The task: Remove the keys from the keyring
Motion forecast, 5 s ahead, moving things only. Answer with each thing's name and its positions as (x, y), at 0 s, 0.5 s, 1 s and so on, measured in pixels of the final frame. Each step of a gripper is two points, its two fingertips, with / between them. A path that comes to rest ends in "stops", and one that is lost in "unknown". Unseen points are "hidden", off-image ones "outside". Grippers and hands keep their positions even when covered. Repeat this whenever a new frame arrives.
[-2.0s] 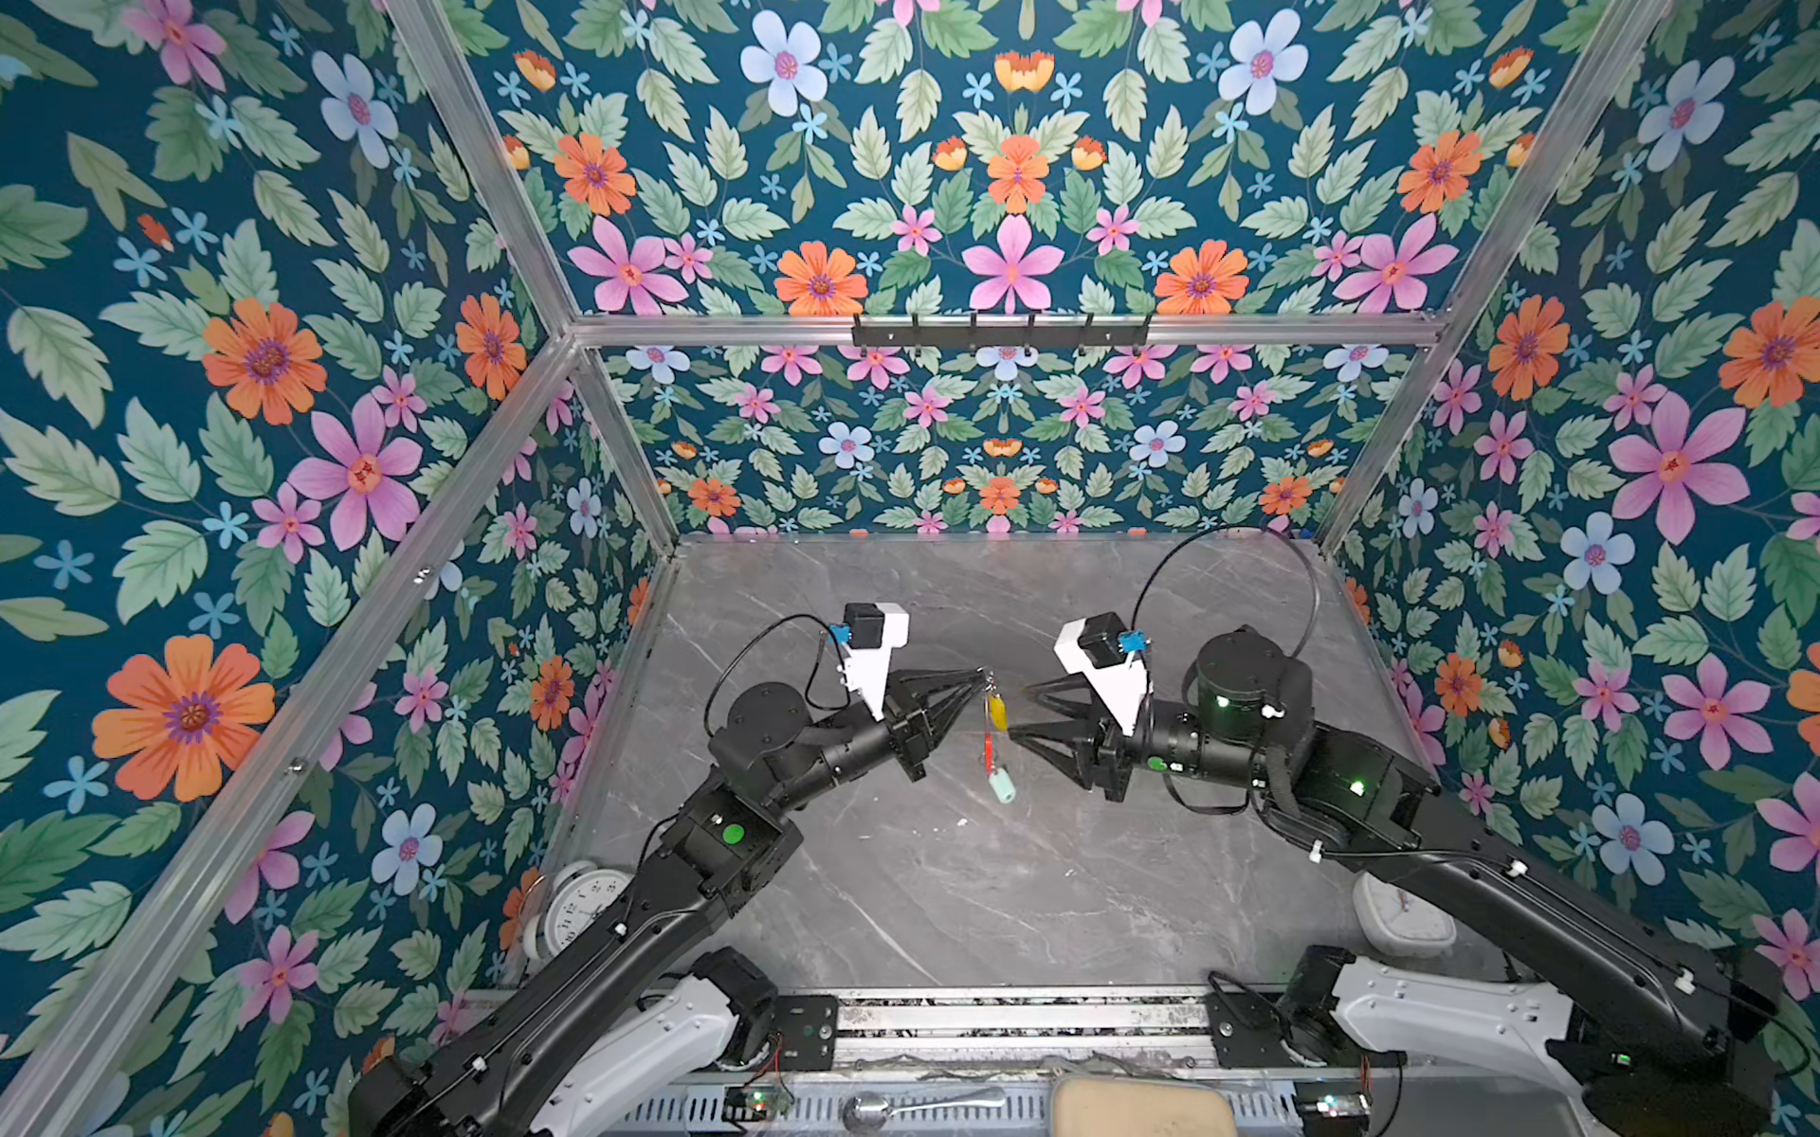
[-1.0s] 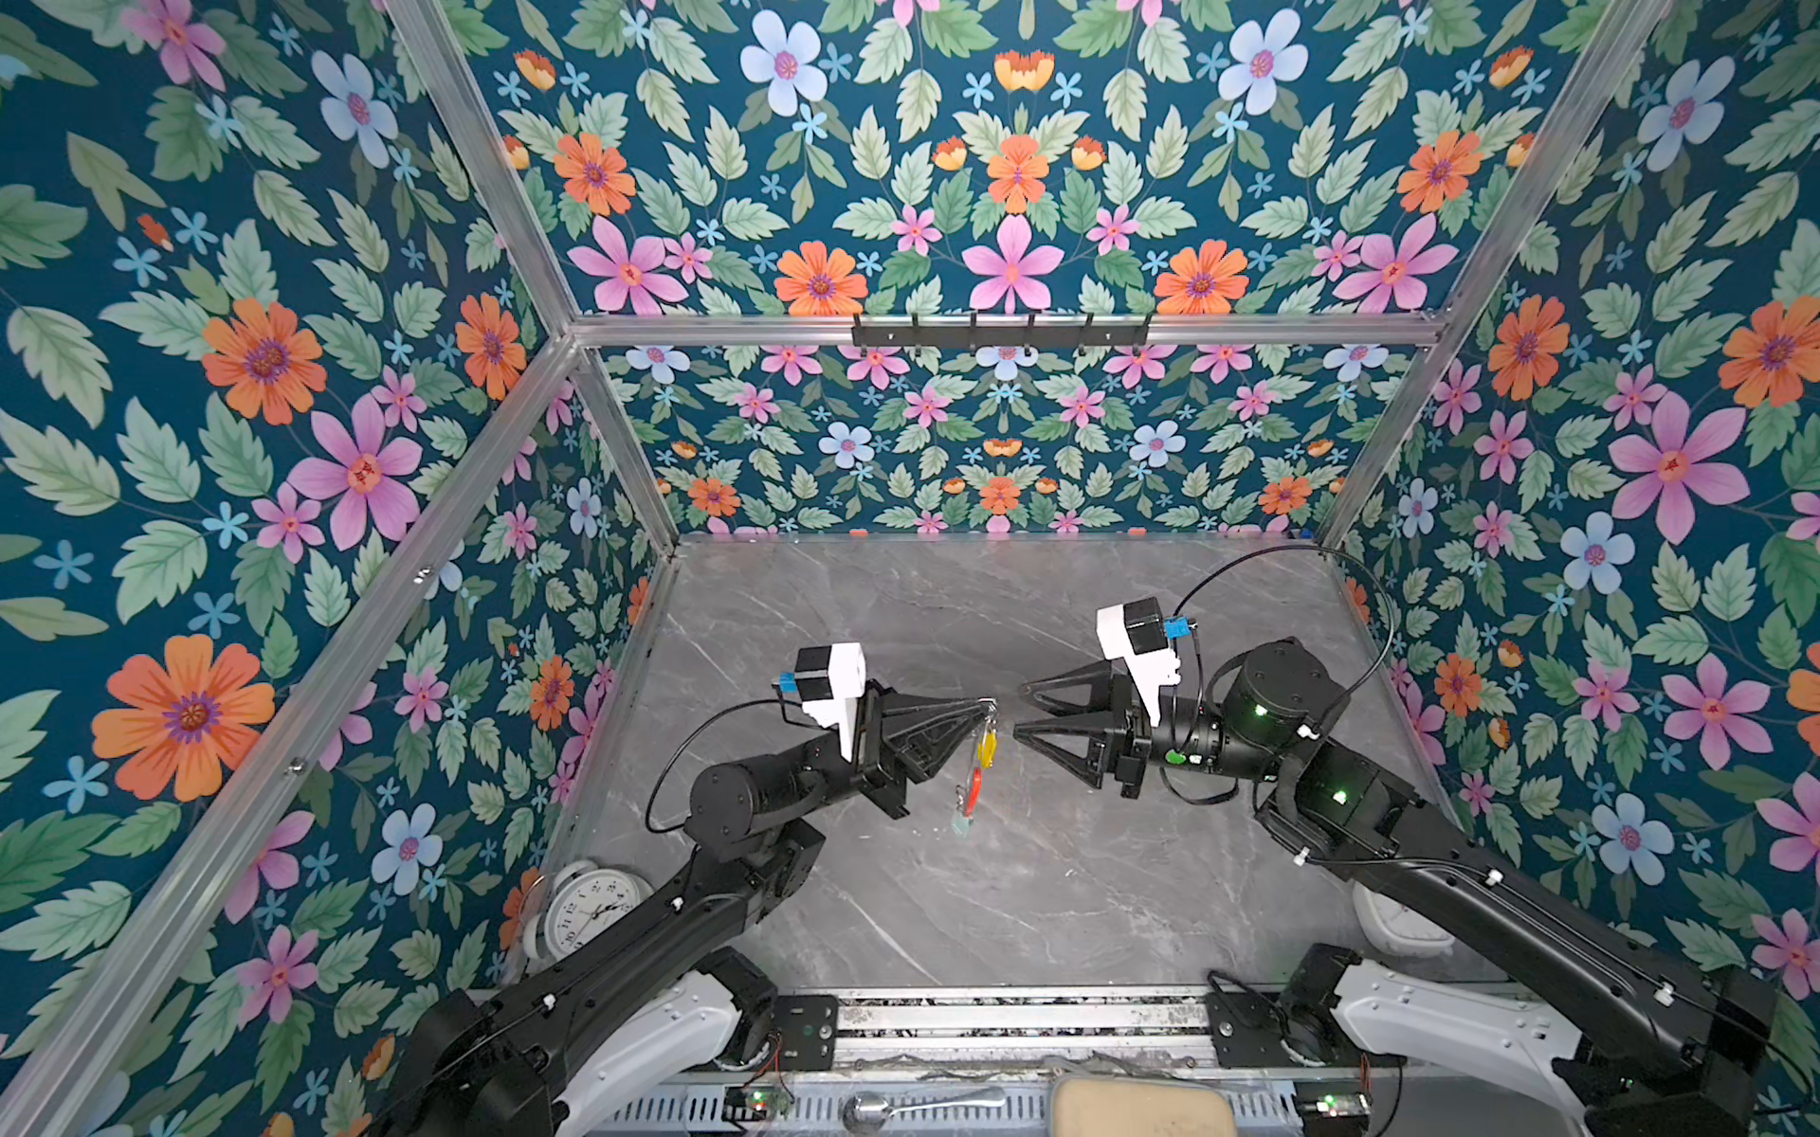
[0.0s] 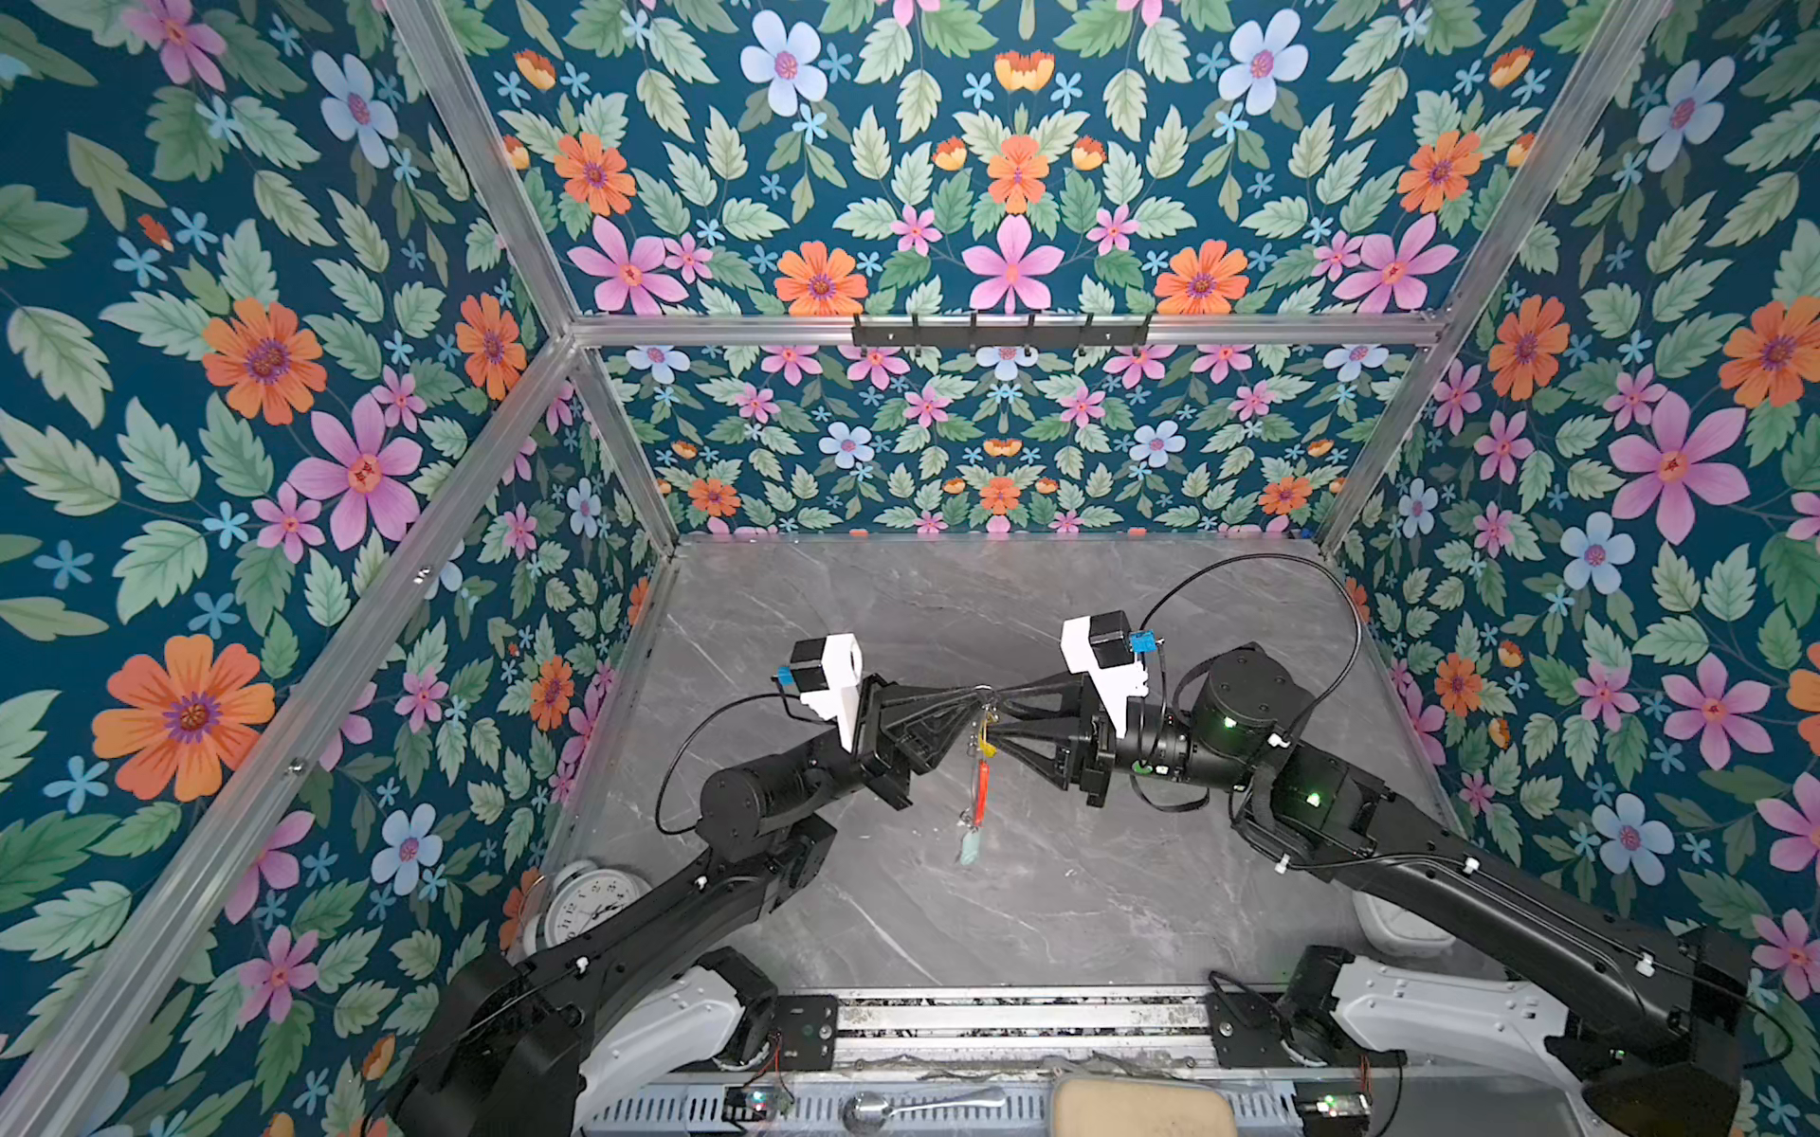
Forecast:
metal keyring with red sleeve: (978, 762) (982, 762) (986, 754) (981, 755) (981, 748) (969, 746) (945, 735) (936, 725) (944, 714) (958, 713) (964, 725)
yellow-capped key: (984, 733) (988, 729) (1007, 724) (1011, 717) (1004, 723) (989, 721) (974, 714) (967, 708) (961, 704) (964, 702) (975, 691)
mint-green-capped key: (970, 844) (968, 840) (994, 808) (988, 814) (991, 803) (964, 818) (920, 808) (920, 786) (938, 768) (958, 770) (941, 807)
robot's left gripper: (979, 693)/(979, 693) (978, 694)/(978, 694) (979, 700)/(979, 700) (977, 702)/(977, 703) (970, 697)/(970, 698) (967, 683)/(967, 684) (963, 675)/(963, 675) (964, 666)/(964, 667) (961, 661)/(961, 661) stops
robot's right gripper: (985, 730)/(991, 701) (991, 723)/(991, 720) (1009, 718)/(1009, 716) (1013, 709)/(1014, 707) (1008, 718)/(1009, 716) (988, 716)/(989, 714) (975, 717)/(976, 714) (967, 711)/(967, 708) (963, 706)/(963, 704) (966, 702)/(967, 700) (1012, 711)/(1027, 676)

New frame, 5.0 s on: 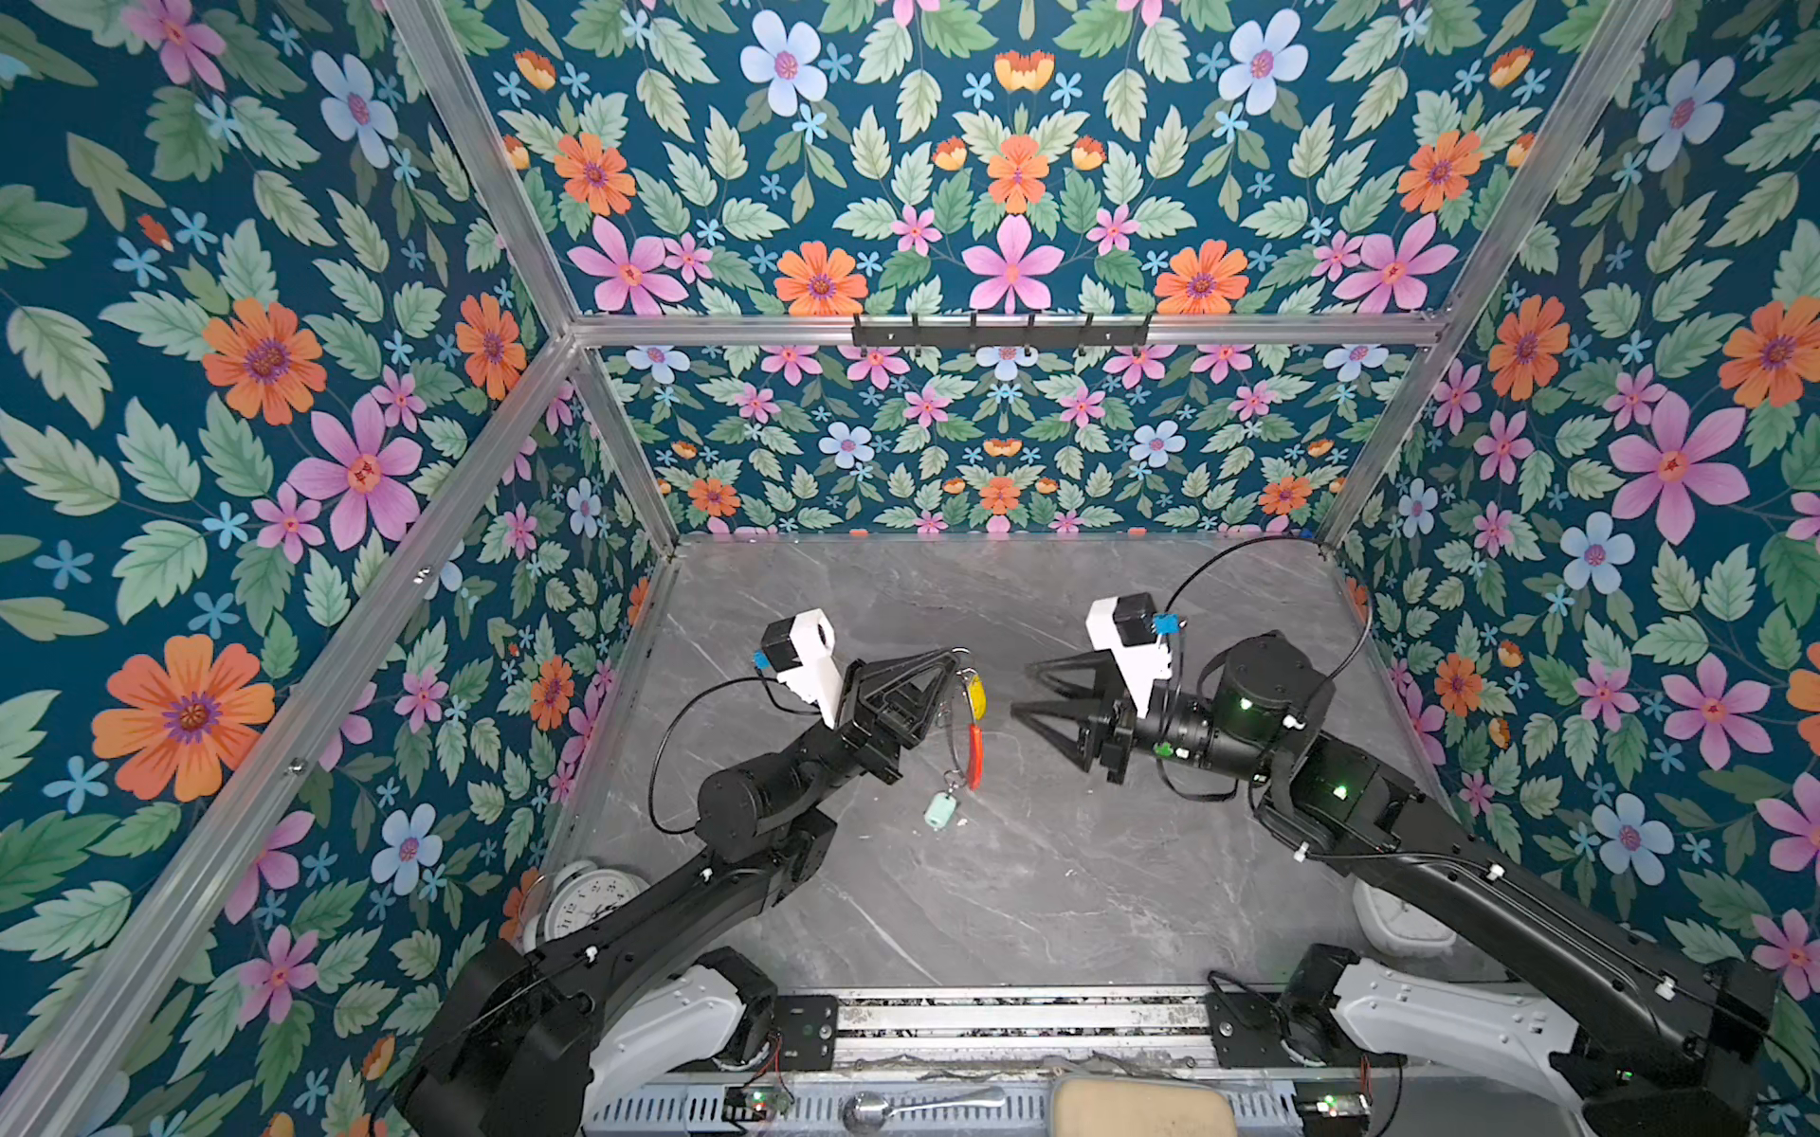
metal keyring with red sleeve: (964, 725) (958, 716) (950, 719) (945, 719) (981, 737) (1021, 744) (1029, 752) stops
yellow-capped key: (975, 691) (973, 691) (969, 691) (967, 693) (997, 716) (1031, 727) (1038, 735) stops
mint-green-capped key: (941, 807) (978, 779) (935, 799) (933, 794) (978, 807) (1019, 790) (1025, 795) (1021, 803) stops
robot's left gripper: (952, 653)/(952, 654) (951, 653)/(951, 653) (947, 652)/(947, 653) (948, 652)/(948, 652) (940, 644)/(942, 673) (991, 653)/(1001, 677) (1008, 693)/(1015, 707) (1018, 711)/(1021, 721) (1025, 717)/(1027, 723) (1024, 720)/(1024, 720) (1016, 709)/(1016, 709)
robot's right gripper: (1012, 711)/(1027, 676) (984, 659)/(986, 627) (964, 672)/(964, 649) (959, 666)/(959, 660) (982, 682)/(982, 681) (1031, 699)/(1032, 697) (1033, 713)/(1034, 712) (1027, 713)/(1028, 712) (1027, 714)/(1028, 713) (1027, 721)/(1038, 701) (1046, 731)/(1059, 693)

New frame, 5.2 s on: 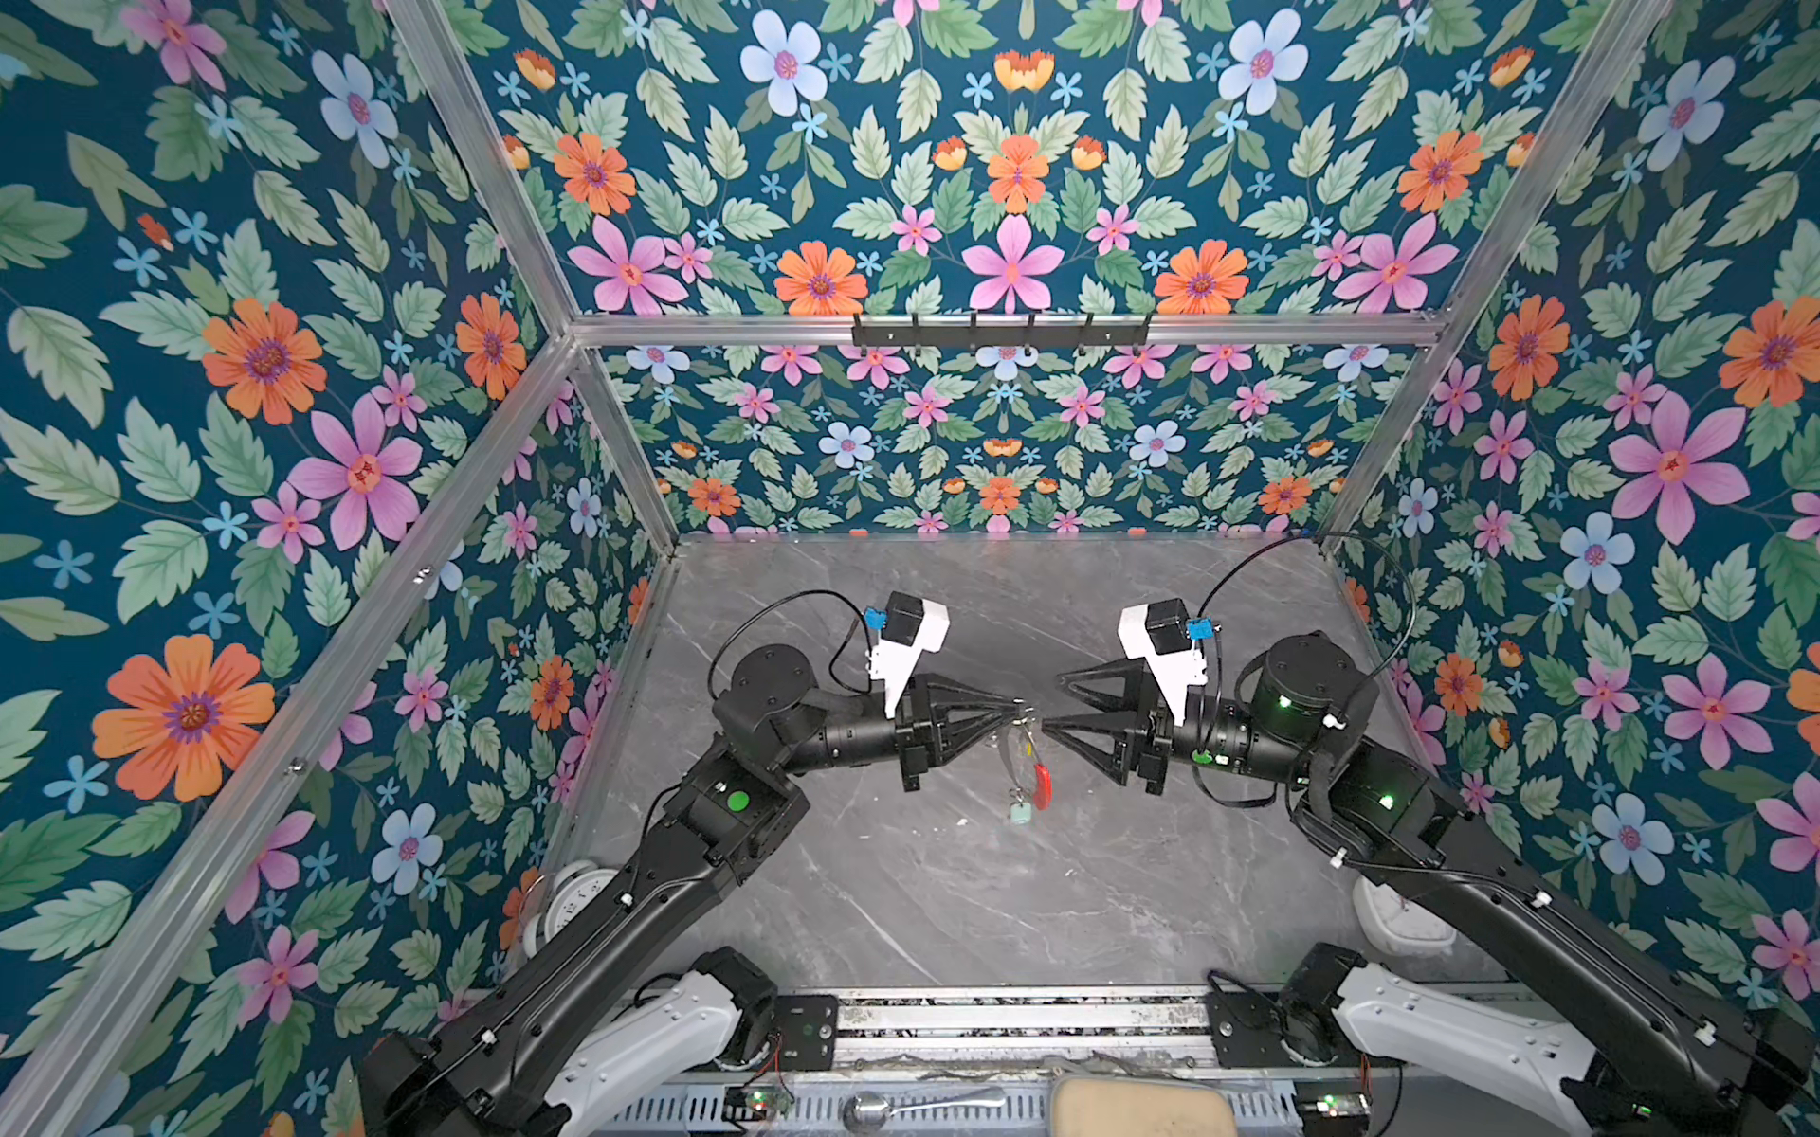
mint-green-capped key: (1021, 807) (1021, 813) (1015, 821) (1003, 835) (1014, 836) (1024, 826) (1006, 820) (999, 838) (1017, 849) (1003, 819) (980, 827)
robot's right gripper: (1044, 723)/(1056, 684) (1034, 740)/(1038, 708) (1036, 732)/(1036, 727) (1036, 726)/(1036, 723) (1031, 726)/(1032, 723) (1026, 744)/(1026, 741) (1063, 747)/(1073, 703) (1043, 740)/(1045, 703) (1035, 735)/(1035, 722) stops

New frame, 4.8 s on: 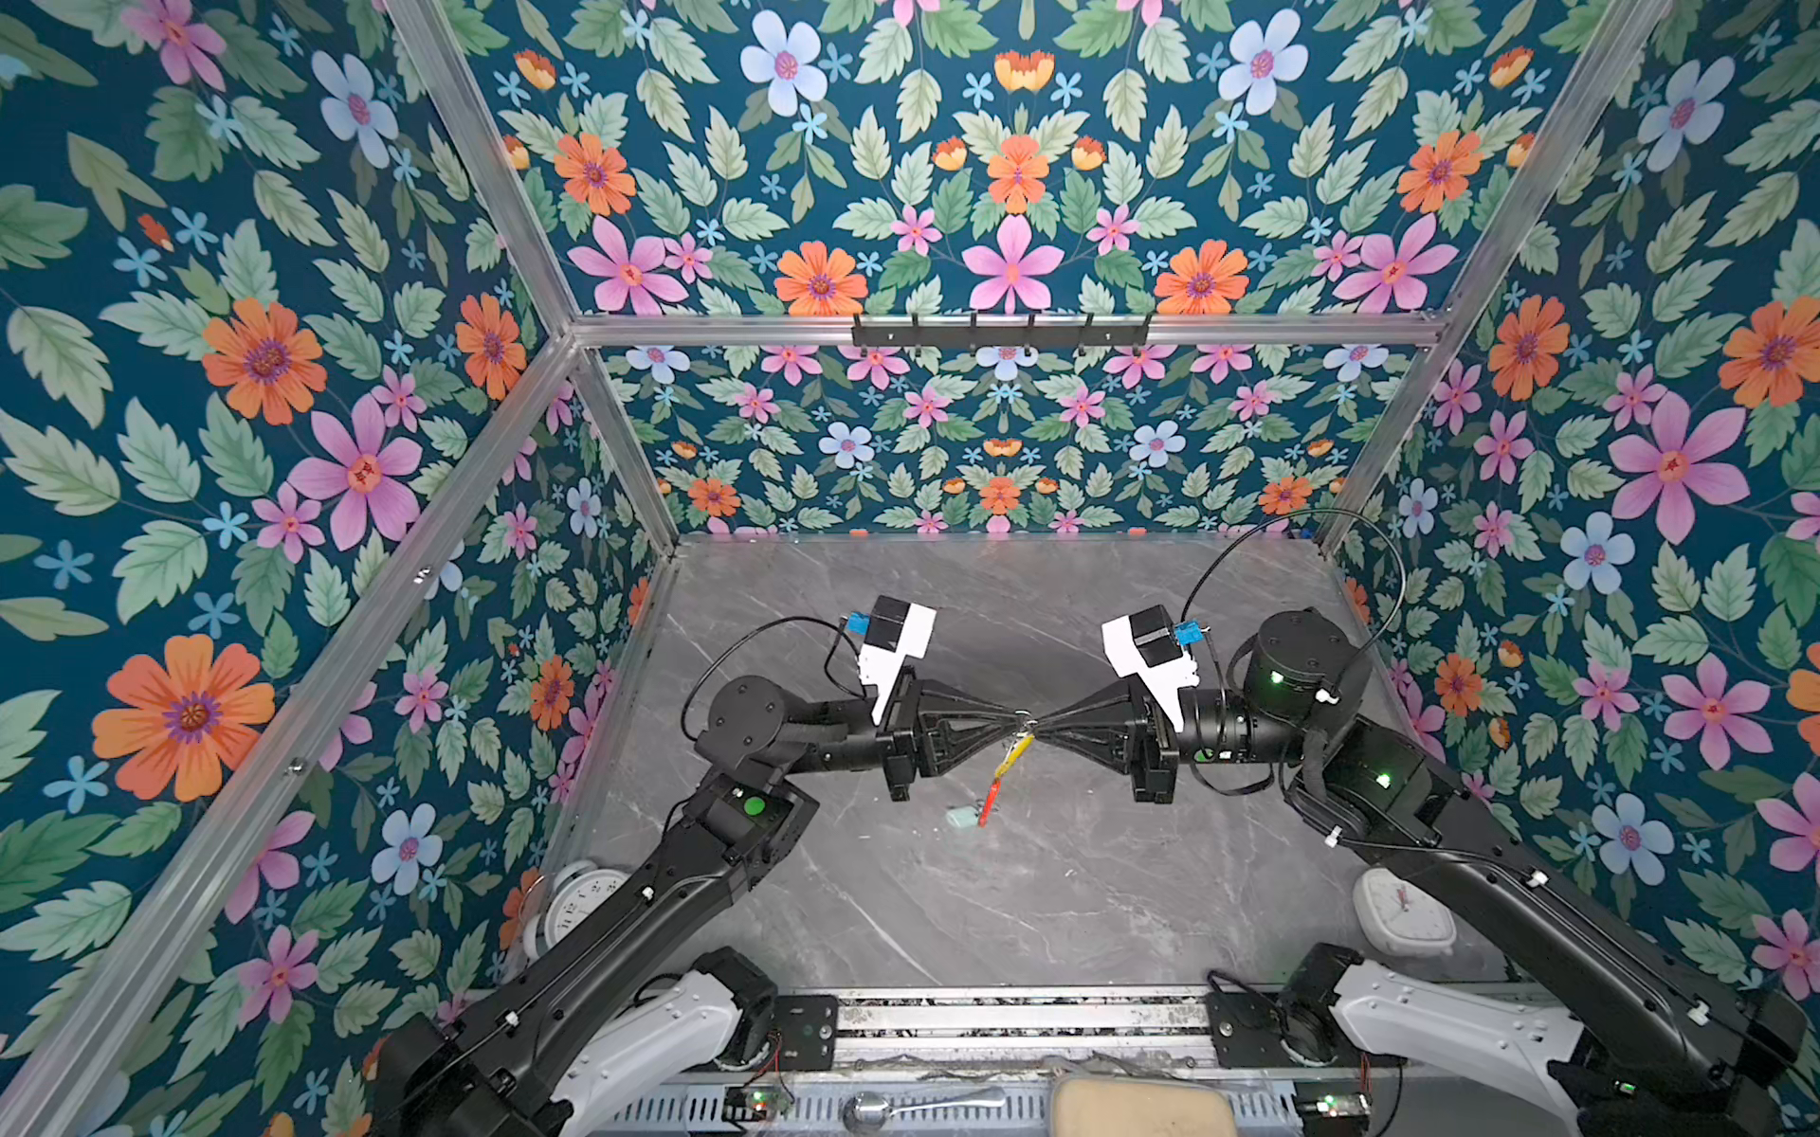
mint-green-capped key: (964, 816) (1004, 844) (1035, 836) (986, 832) (982, 827) (1004, 829) (982, 833) (983, 835) (1009, 831) stops
robot's left gripper: (1019, 722)/(1019, 722) (1017, 721)/(1017, 721) (1015, 714)/(1015, 714) (1008, 706)/(1008, 706) (1001, 717)/(1001, 717) (995, 716)/(995, 716) (994, 715)/(994, 715) (995, 714)/(995, 714) (989, 691)/(993, 725) (1004, 682)/(1015, 722) (1020, 721)/(1021, 732)
robot's right gripper: (1036, 731)/(1036, 729) (1033, 720)/(1033, 718) (1031, 721)/(1031, 719) (1019, 719)/(1019, 717) (1042, 749)/(1047, 707) (1011, 723)/(1017, 684) (1005, 727)/(1006, 710) (1000, 723)/(1000, 719) (1013, 721)/(1013, 719) stops

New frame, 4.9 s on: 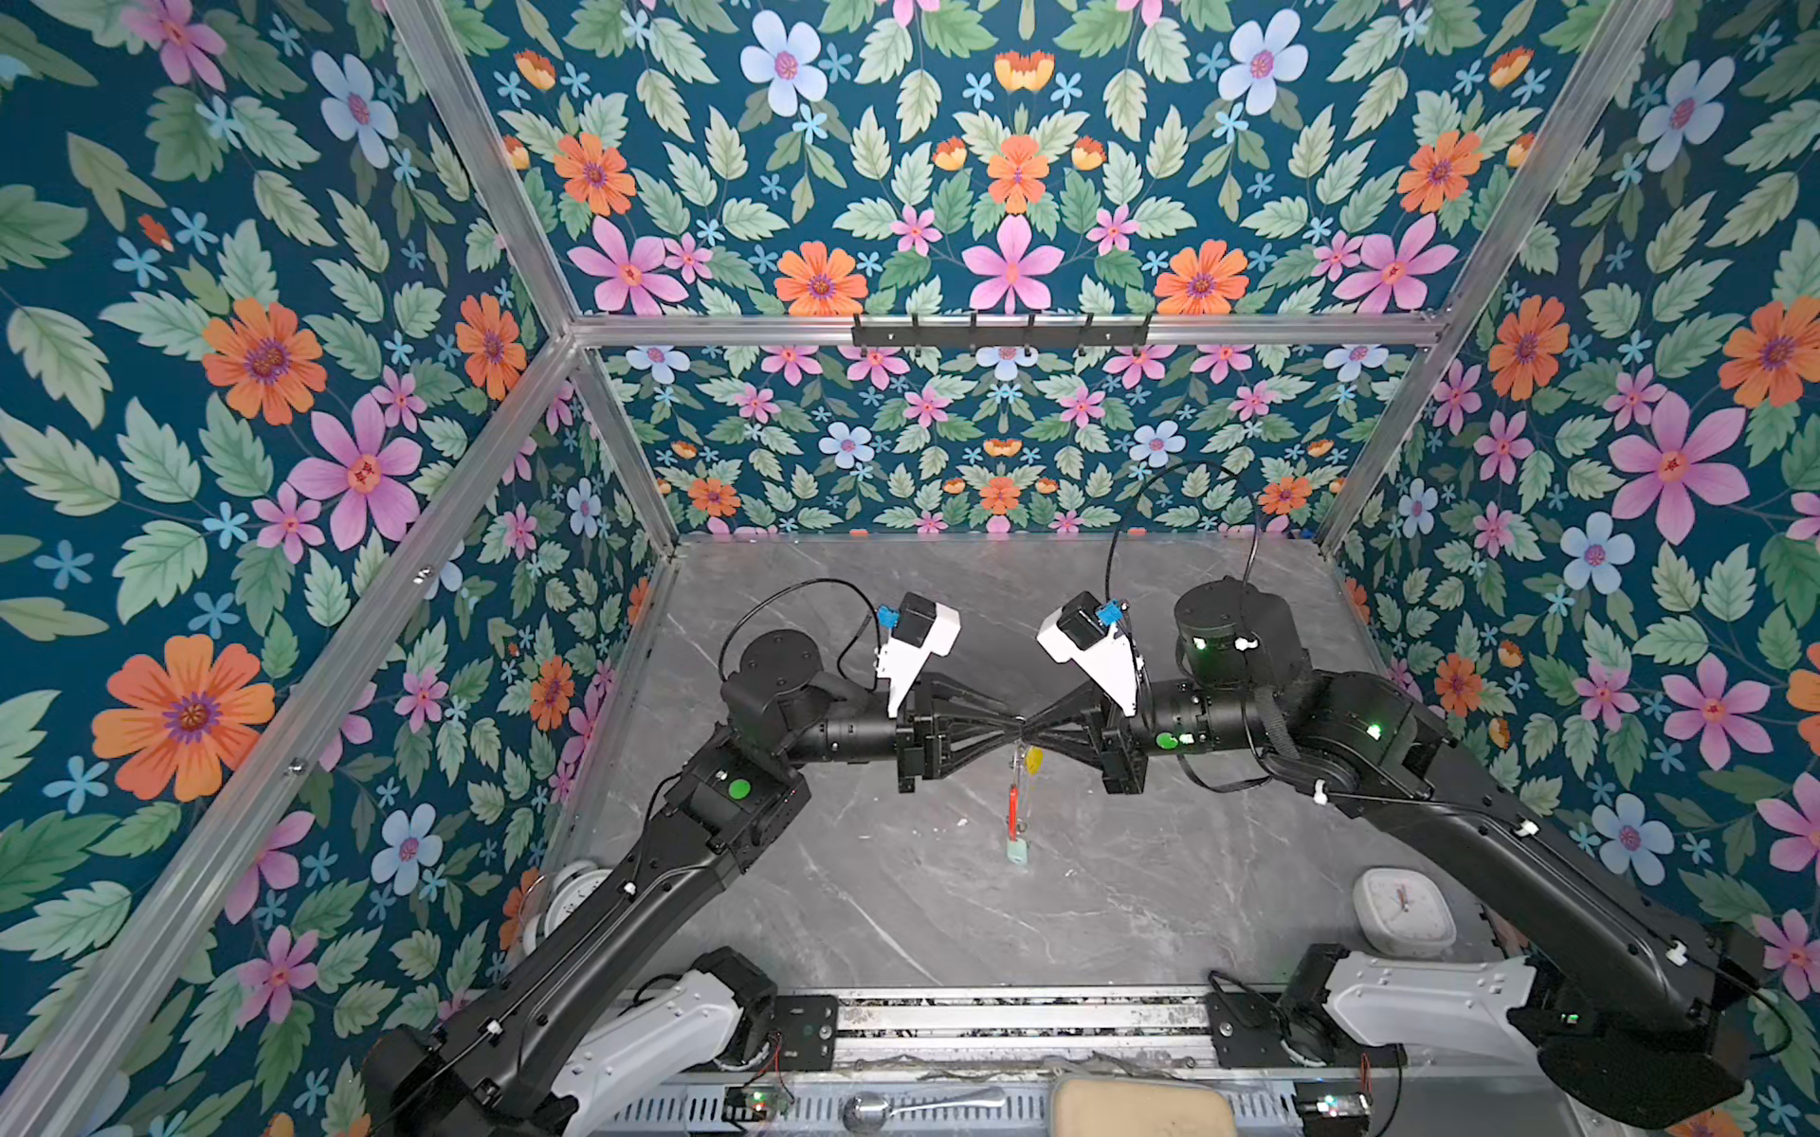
mint-green-capped key: (1015, 847) (1007, 813) (998, 847) (1010, 841) (990, 836) (973, 830) (1012, 839) (972, 822) (986, 842) stops
robot's left gripper: (1019, 717)/(1021, 730) (1020, 723)/(1020, 724) (1011, 727)/(1011, 727) (1008, 723)/(1008, 724) (1004, 719)/(1004, 719) (1000, 712)/(1000, 712) (993, 712)/(993, 713) (993, 708)/(993, 709) (993, 709)/(993, 709) (990, 689)/(990, 727) (1012, 697)/(1017, 724)

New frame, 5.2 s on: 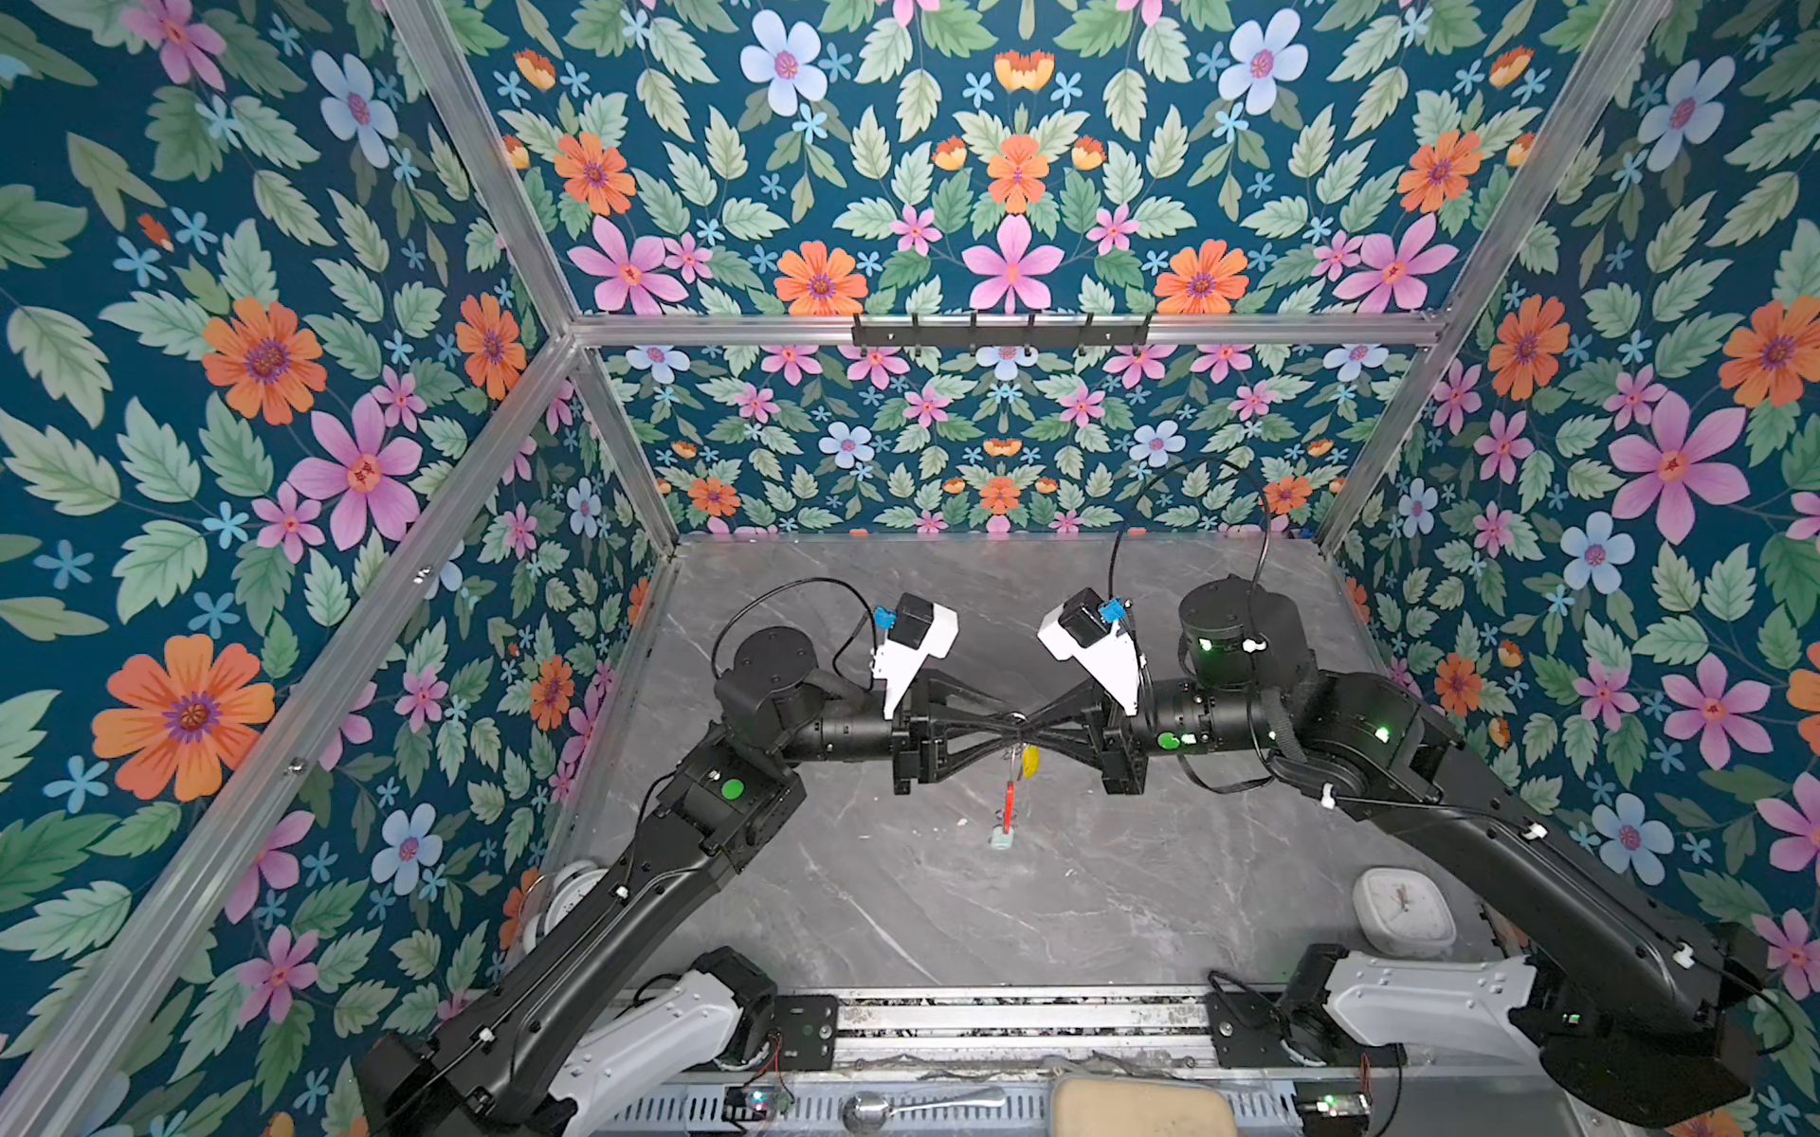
robot's left gripper: (1017, 717)/(1020, 735) (1020, 731)/(1020, 731) (1016, 733)/(1016, 733) (1014, 730)/(1014, 730) (1012, 729)/(1012, 730) (1006, 728)/(1006, 728) (999, 726)/(999, 726) (1000, 718)/(1000, 718) (1000, 717)/(1000, 717) (1001, 711)/(1001, 720) (1006, 669)/(1022, 714)

